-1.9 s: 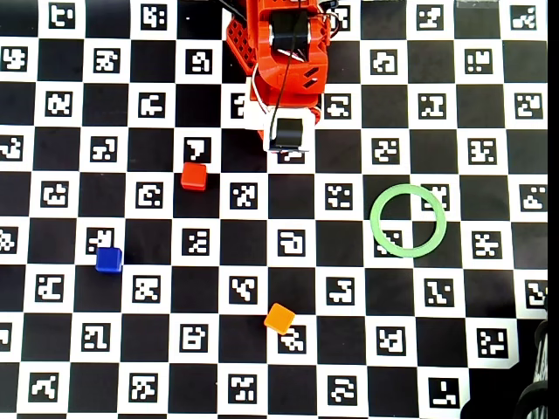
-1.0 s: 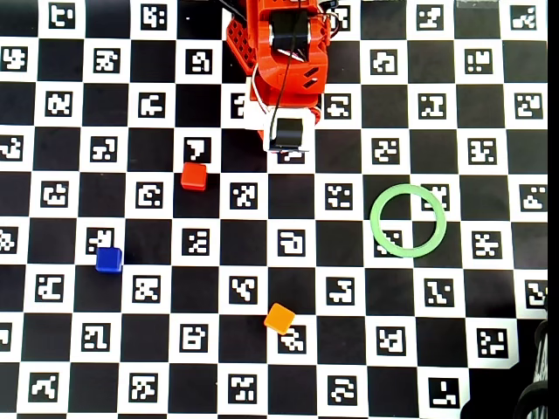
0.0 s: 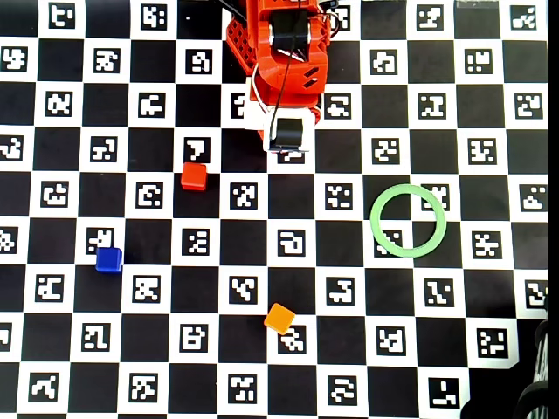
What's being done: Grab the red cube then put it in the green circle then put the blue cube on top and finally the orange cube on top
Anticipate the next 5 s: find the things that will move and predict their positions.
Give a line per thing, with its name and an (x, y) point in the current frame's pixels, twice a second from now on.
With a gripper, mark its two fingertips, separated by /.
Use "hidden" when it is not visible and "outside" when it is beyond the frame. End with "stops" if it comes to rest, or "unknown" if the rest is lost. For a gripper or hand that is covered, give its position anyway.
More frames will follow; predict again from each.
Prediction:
red robot gripper: (286, 122)/(286, 127) (286, 122)/(286, 127) (286, 122)/(286, 127) (287, 122)/(287, 127) (287, 122)/(287, 127) (286, 124)/(284, 128) (278, 136)/(271, 134) (237, 167)/(232, 144) (206, 186)/(204, 146) (192, 194)/(191, 141) (189, 203)/(188, 145)

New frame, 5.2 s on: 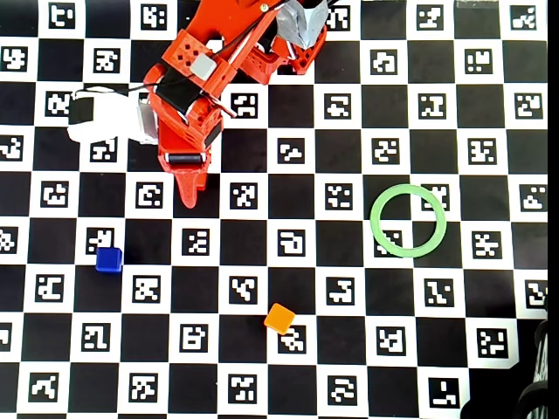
red robot gripper: (190, 207)/(190, 149) (193, 214)/(192, 157) (193, 217)/(193, 161) (193, 218)/(194, 162) (189, 218)/(194, 163) (185, 219)/(194, 164) (187, 210)/(194, 165) (189, 192)/(194, 166) (183, 190)/(190, 163) (235, 191)/(241, 163) (294, 200)/(299, 171)

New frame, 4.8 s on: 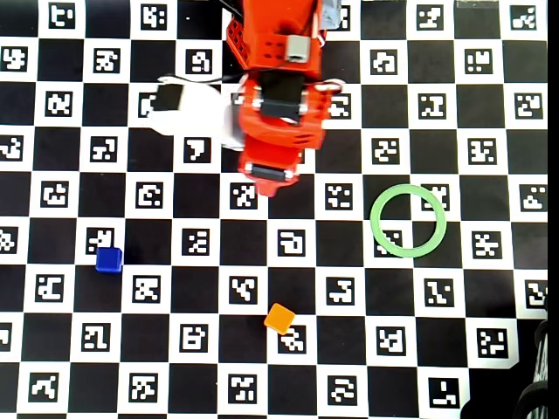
red cube: hidden hidden hidden hidden (419, 230) (413, 228) (411, 225) (411, 223) (410, 223) (413, 222) (415, 221)
red robot gripper: (266, 192)/(272, 163) (336, 211)/(339, 183) (406, 230)/(406, 203) (413, 238)/(412, 211) (421, 246)/(418, 219) (416, 246)/(414, 218) (414, 243)/(411, 215) (415, 240)/(412, 212) (414, 240)/(411, 212) (416, 239)/(414, 211) (418, 238)/(416, 210)

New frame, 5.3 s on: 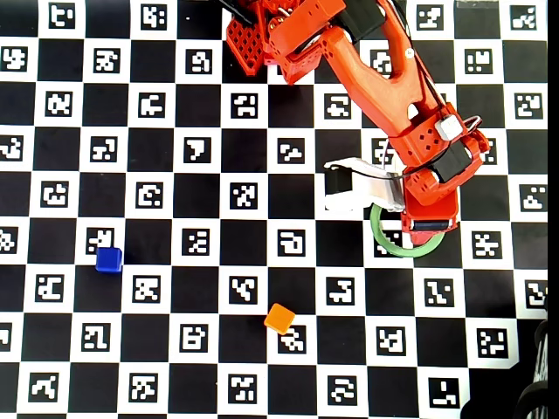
red robot gripper: (418, 238)/(416, 210) (415, 238)/(412, 210) (411, 238)/(409, 210) (410, 238)/(408, 210) (411, 253)/(409, 209) (408, 253)/(408, 205) (411, 251)/(410, 201) (384, 253)/(380, 201) (310, 253)/(307, 199) (222, 250)/(220, 193) (160, 257)/(159, 198)

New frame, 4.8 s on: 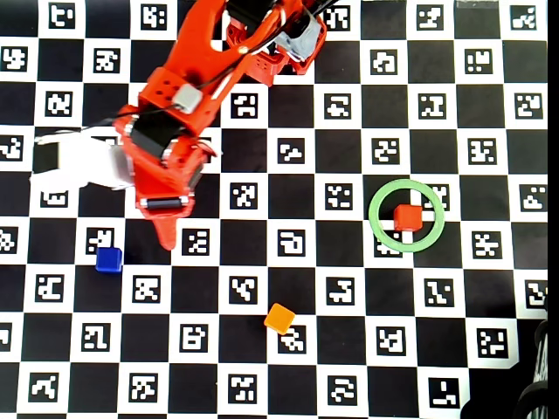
red robot gripper: (169, 249)/(168, 190) (146, 269)/(146, 210) (122, 289)/(124, 229) (104, 305)/(107, 244) (108, 301)/(107, 242) (108, 303)/(108, 245) (106, 306)/(108, 246) (101, 306)/(108, 247) (95, 307)/(108, 247) (97, 309)/(110, 248) (102, 291)/(111, 249)

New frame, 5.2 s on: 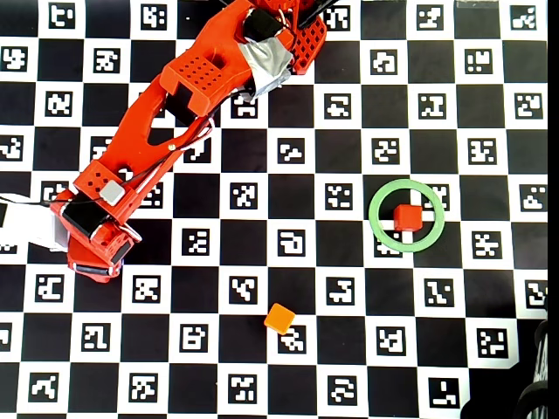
red robot gripper: (105, 278)/(111, 249) (105, 268)/(112, 239) (133, 248)/(139, 219) (202, 246)/(206, 216) (306, 250)/(307, 221) (376, 246)/(375, 217) (436, 240)/(434, 211) (438, 246)/(436, 217) (423, 240)/(423, 211) (419, 237)/(418, 208) (416, 237)/(415, 208)

